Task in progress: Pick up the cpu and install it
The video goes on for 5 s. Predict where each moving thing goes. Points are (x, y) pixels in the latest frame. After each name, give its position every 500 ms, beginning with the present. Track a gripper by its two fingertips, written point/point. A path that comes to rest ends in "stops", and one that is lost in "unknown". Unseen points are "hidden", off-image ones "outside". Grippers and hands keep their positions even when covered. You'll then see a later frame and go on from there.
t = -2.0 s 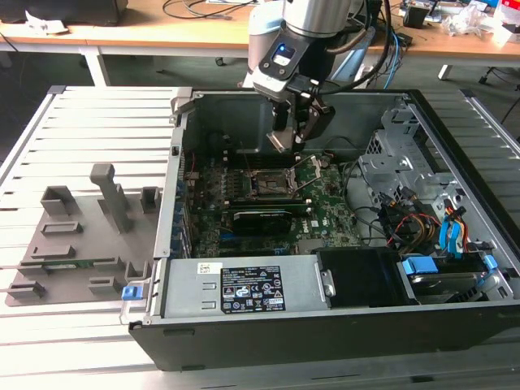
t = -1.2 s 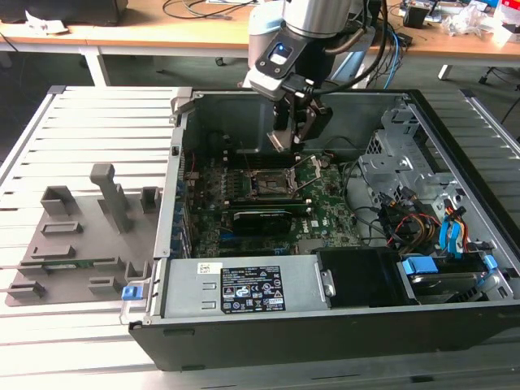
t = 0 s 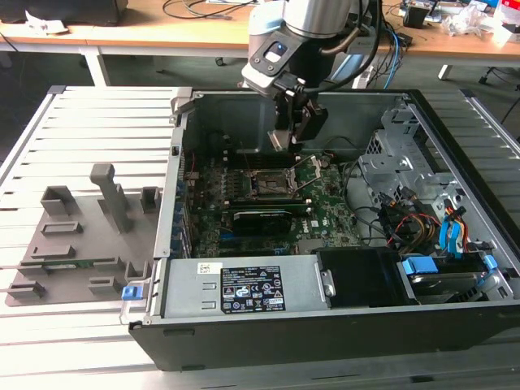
silver square CPU: (282, 140) (282, 140) (282, 140) (282, 140) (282, 142) (282, 144) (281, 147) (281, 150) (281, 152) (280, 155) (280, 157)
gripper: (289, 157)/(280, 139) (289, 158)/(280, 139) (288, 158)/(281, 139) (287, 158)/(282, 139) (287, 158)/(282, 139) (286, 161)/(282, 143) (286, 165)/(281, 146) (286, 167)/(281, 149) (285, 169)/(281, 150) (285, 172)/(280, 153) (285, 174)/(280, 155)

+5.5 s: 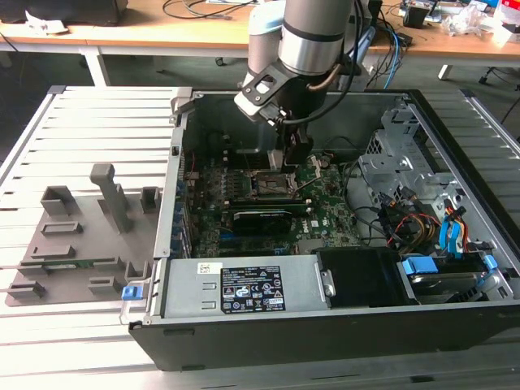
silver square CPU: (279, 160) (279, 162) (279, 163) (279, 165) (276, 167) (270, 168) (267, 170) (267, 172) (267, 174) (268, 176) (269, 178)
gripper: (284, 176)/(280, 157) (284, 178)/(280, 159) (284, 179)/(279, 161) (283, 181)/(279, 163) (281, 179)/(277, 161) (273, 180)/(269, 162) (271, 183)/(267, 165) (271, 184)/(267, 167) (270, 187)/(267, 169) (272, 189)/(268, 171) (273, 192)/(269, 175)

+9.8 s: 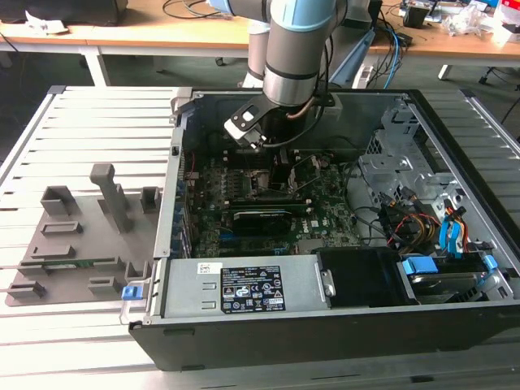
gripper: (272, 192)/(269, 172) (273, 185)/(270, 168) (272, 170)/(272, 167) (273, 160)/(273, 160) (277, 160)/(277, 160) (280, 160)/(280, 160) (281, 160)/(281, 160) (287, 160)/(287, 159) (306, 159)/(306, 159) (325, 161)/(325, 161) (325, 168)/(325, 168)

